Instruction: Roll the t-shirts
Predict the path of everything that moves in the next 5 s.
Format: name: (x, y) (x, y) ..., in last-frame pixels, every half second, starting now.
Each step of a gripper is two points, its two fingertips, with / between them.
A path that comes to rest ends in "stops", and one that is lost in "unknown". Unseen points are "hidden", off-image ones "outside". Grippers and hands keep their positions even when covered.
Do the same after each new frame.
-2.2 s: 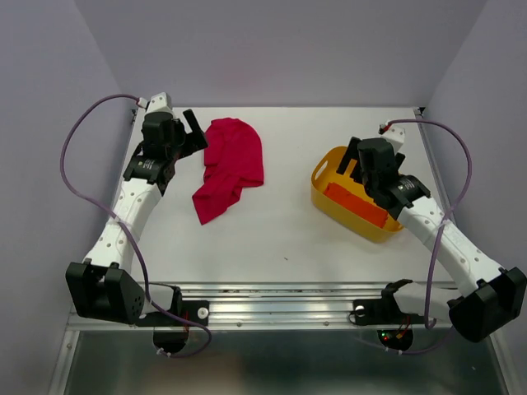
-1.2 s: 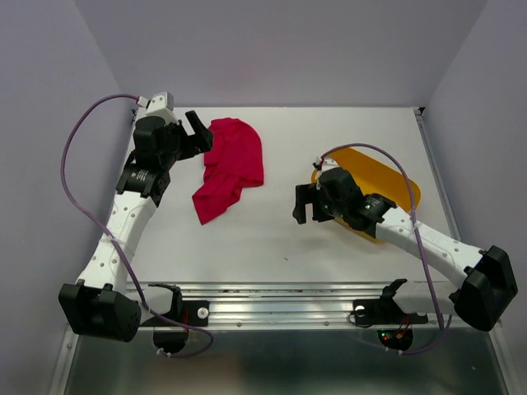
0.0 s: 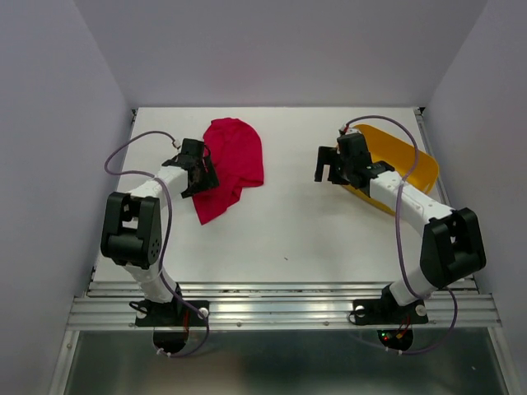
red t-shirt: (231, 167) (235, 169) (240, 171) (249, 180) (253, 184) (253, 184) (246, 174) (225, 160) (230, 181) (245, 210) (245, 210)
robot's left gripper: (195, 193)/(214, 186) (208, 186)/(208, 186) (256, 169)/(256, 169) (264, 178)/(282, 178) (202, 197)/(225, 188) (192, 215)/(211, 204) (205, 196)/(205, 196) (153, 107)/(153, 107) (148, 152)/(148, 152) (168, 184)/(168, 184) (170, 182)/(170, 182)
robot's right gripper: (317, 174)/(343, 176) (318, 169)/(344, 172) (323, 162)/(349, 167) (331, 171)/(358, 176) (276, 216)/(301, 208) (262, 236)/(282, 222) (268, 212)/(268, 212) (282, 121)/(282, 121) (311, 168)/(316, 168) (328, 194)/(344, 197) (345, 170)/(360, 174)

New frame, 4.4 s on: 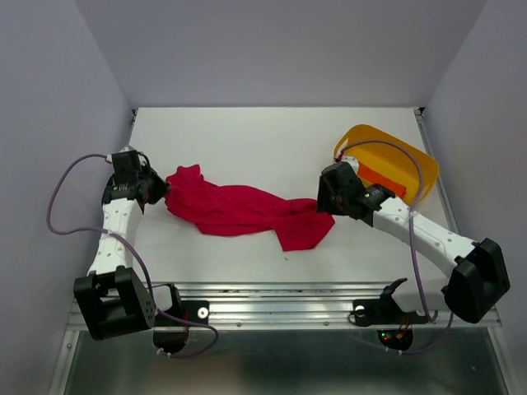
red t-shirt: (245, 210) (245, 210) (245, 210) (245, 210) (244, 209) (230, 165) (226, 100) (252, 162) (254, 169) stops
yellow plastic basket: (385, 169) (389, 162) (393, 156) stops
rolled orange t-shirt: (376, 179) (379, 172) (382, 165) stops
robot's left gripper: (169, 188)/(169, 188) (170, 182)/(170, 182) (170, 182)/(170, 182) (169, 179)/(169, 179) (169, 179)/(169, 179) (163, 126)/(163, 126) (128, 45)/(128, 45) (166, 181)/(178, 169) (161, 191)/(176, 180) (176, 222)/(194, 207) (184, 211)/(189, 206)
robot's right gripper: (319, 204)/(335, 206) (344, 179)/(359, 183) (331, 172)/(348, 175) (312, 215)/(330, 217) (318, 219)/(318, 219) (306, 112)/(306, 112) (343, 70)/(343, 70) (331, 195)/(347, 199) (333, 197)/(350, 203) (327, 200)/(345, 206) (325, 204)/(343, 210)

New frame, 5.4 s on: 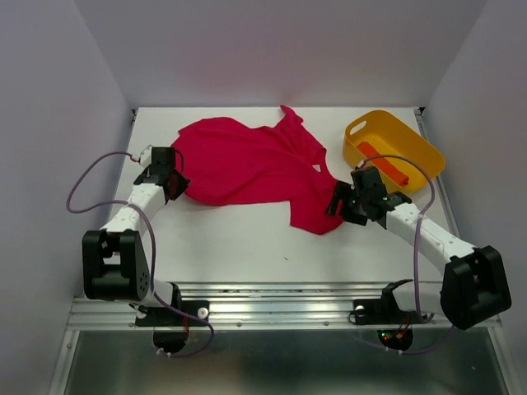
red t-shirt: (256, 167) (256, 167) (255, 152) (249, 165) (251, 186) (251, 186) (248, 181) (241, 169) (227, 140) (242, 141) (248, 157)
robot's left gripper: (183, 189)/(183, 189) (184, 184)/(184, 184) (161, 152)/(161, 152) (163, 198)/(163, 198) (167, 204)/(167, 204) (167, 204)/(167, 204) (167, 204)/(167, 204) (162, 185)/(162, 185) (131, 104)/(131, 104) (92, 63)/(92, 63) (46, 56)/(46, 56)
robot's right gripper: (325, 213)/(343, 219) (325, 221)/(332, 224) (325, 143)/(325, 143) (334, 230)/(349, 236) (332, 239)/(348, 249) (318, 244)/(333, 257) (313, 231)/(315, 233) (305, 172)/(305, 172) (332, 79)/(332, 79) (389, 60)/(389, 60) (456, 78)/(456, 78)

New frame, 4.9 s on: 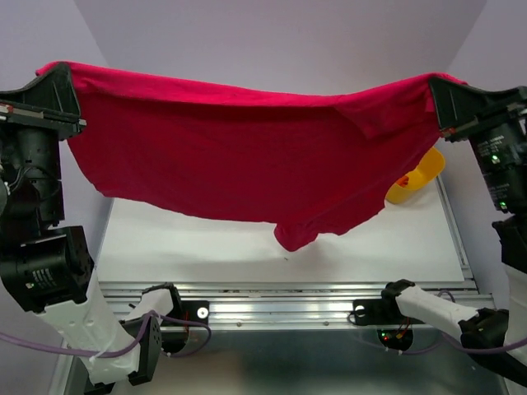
red t-shirt: (251, 152) (235, 177) (235, 193) (247, 179) (245, 173) (241, 181) (241, 184) (241, 179) (243, 179) (241, 181) (240, 185)
robot's left gripper: (63, 58)/(63, 58) (35, 71)/(35, 71) (120, 93)/(120, 93) (163, 105)/(163, 105) (167, 101)/(167, 101) (170, 111)/(170, 111) (170, 122)/(170, 122) (171, 104)/(171, 104) (177, 108)/(177, 108) (170, 119)/(170, 119) (164, 125)/(164, 125)
robot's right gripper: (437, 70)/(437, 70) (440, 104)/(440, 104) (349, 120)/(349, 120) (328, 130)/(328, 130) (321, 126)/(321, 126) (320, 152)/(320, 152) (314, 163)/(314, 163) (315, 142)/(315, 142) (316, 140)/(316, 140) (314, 154)/(314, 154) (307, 165)/(307, 165)

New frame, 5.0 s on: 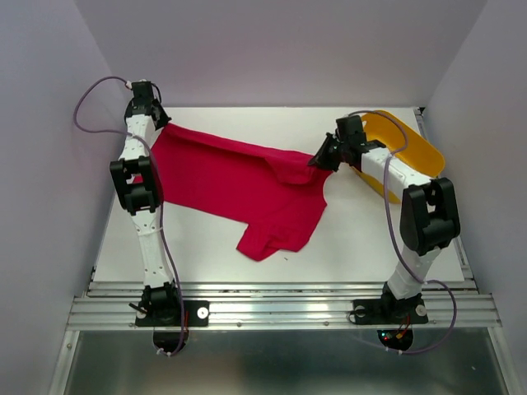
robot's left gripper: (164, 125)/(164, 125) (158, 141)/(163, 138) (154, 141)/(170, 134) (178, 141)/(195, 135) (173, 136)/(189, 129) (172, 136)/(189, 130) (172, 138)/(190, 131) stops
robot's right gripper: (307, 165)/(307, 165) (306, 185)/(313, 190) (309, 188)/(316, 191) (274, 196)/(285, 195) (282, 199)/(282, 199) (278, 194)/(278, 194) (290, 193)/(298, 193) (294, 208)/(301, 209) (292, 210)/(296, 211) (296, 204)/(296, 204) (301, 218)/(301, 218)

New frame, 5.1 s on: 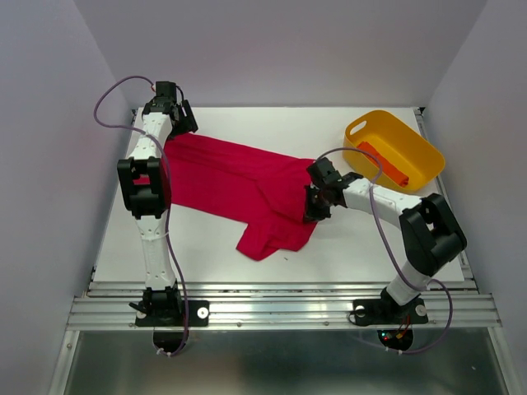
red t-shirt: (239, 189) (239, 189) (239, 189) (244, 187) (257, 182) (267, 178) stops
yellow plastic basket: (394, 155) (394, 155) (394, 155) (396, 155) (403, 155) (408, 156) stops
rolled orange t-shirt: (383, 164) (383, 164) hidden (385, 164) (391, 164) (395, 164) stops
robot's left gripper: (175, 138)/(193, 132) (176, 139)/(195, 132) (180, 139)/(198, 133) (181, 151)/(198, 144) (188, 144)/(204, 137) (193, 140)/(209, 133) (162, 144)/(181, 136) (165, 174)/(183, 165) stops
robot's right gripper: (302, 222)/(302, 222) (309, 210)/(317, 211) (312, 172)/(314, 172) (313, 170)/(314, 171) (328, 165)/(329, 165) (338, 162)/(343, 164) (309, 169)/(317, 171) (295, 189)/(303, 189) (300, 191)/(300, 191) (296, 186)/(302, 186) (300, 188)/(308, 187)

